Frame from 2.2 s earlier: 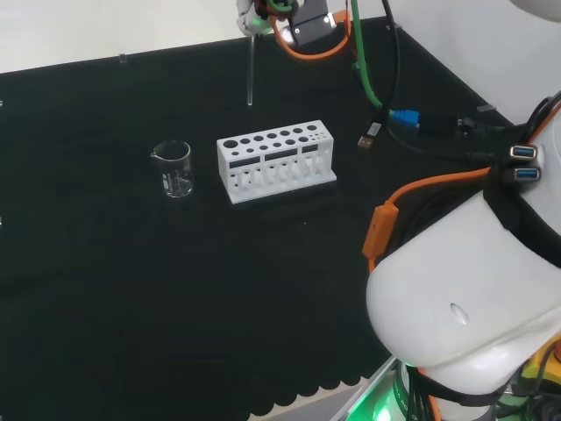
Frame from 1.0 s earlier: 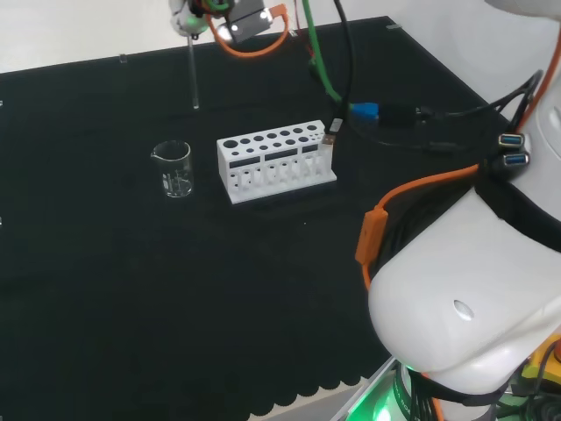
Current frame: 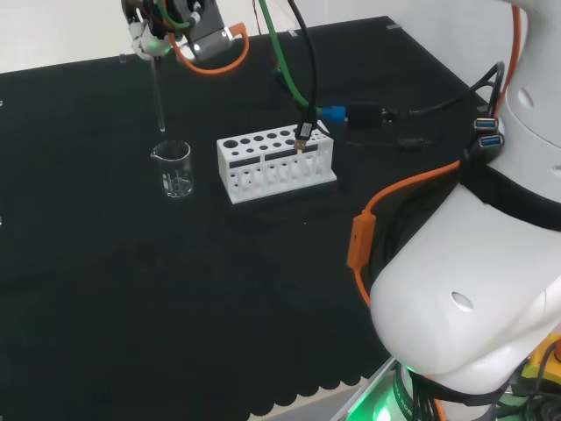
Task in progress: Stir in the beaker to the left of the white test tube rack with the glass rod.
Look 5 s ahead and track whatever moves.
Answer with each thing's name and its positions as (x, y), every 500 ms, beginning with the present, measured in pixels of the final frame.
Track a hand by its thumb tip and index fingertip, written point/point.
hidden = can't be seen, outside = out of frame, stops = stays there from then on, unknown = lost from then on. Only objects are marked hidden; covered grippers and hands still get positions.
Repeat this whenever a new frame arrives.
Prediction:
glass rod: (156, 88) (164, 95) (164, 106) (163, 113) (167, 124) (170, 137) (174, 131) (180, 131) (169, 133) (171, 127) (173, 124)
white robot hand: (157, 52)/(148, 55) (164, 60)/(155, 63) (165, 71)/(156, 74) (164, 78)/(155, 81) (167, 88)/(158, 92) (171, 103)/(162, 106) (174, 96)/(166, 99) (182, 96)/(174, 99) (171, 98)/(162, 102) (171, 92)/(163, 96) (174, 88)/(165, 92)

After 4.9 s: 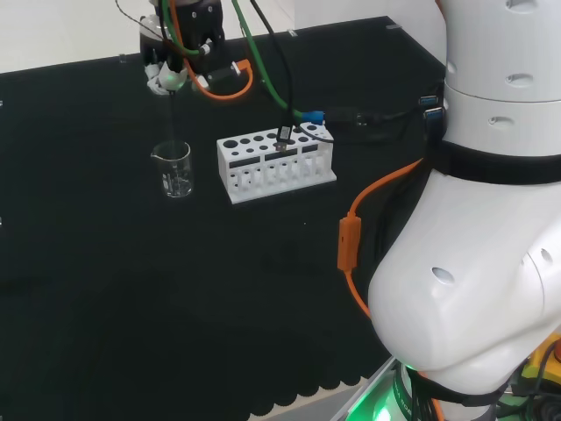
glass rod: (172, 123) (178, 126) (176, 142) (176, 137) (175, 133) (177, 133) (179, 138) (179, 141) (172, 137) (174, 131) (177, 131)
white robot hand: (172, 87)/(163, 91) (181, 90)/(173, 95) (180, 107)/(170, 111) (180, 102)/(170, 106) (180, 97)/(171, 101) (181, 98)/(172, 102) (184, 102)/(175, 107) (185, 106)/(175, 110) (176, 103)/(167, 106) (176, 95)/(167, 100) (180, 95)/(171, 100)

